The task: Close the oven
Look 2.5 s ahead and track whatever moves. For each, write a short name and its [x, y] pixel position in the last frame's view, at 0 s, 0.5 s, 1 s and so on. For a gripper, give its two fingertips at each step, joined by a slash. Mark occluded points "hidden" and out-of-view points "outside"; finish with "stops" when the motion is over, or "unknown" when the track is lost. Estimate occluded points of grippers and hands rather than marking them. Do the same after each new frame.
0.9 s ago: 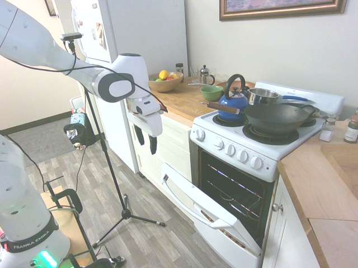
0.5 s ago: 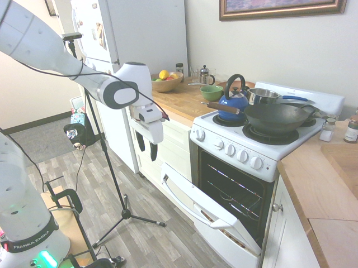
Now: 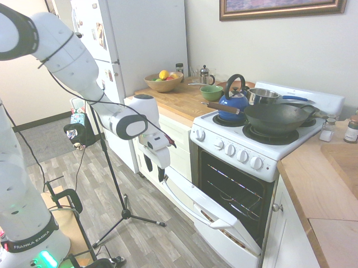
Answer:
white oven door: [212, 211] [212, 211] [212, 211] [213, 210] [219, 206] [223, 203]
gripper: [161, 180]/[152, 171] [168, 187]/[159, 177] [178, 194]/[169, 184] [183, 196]/[174, 186] [190, 177]/[180, 169] [199, 163]/[189, 156]

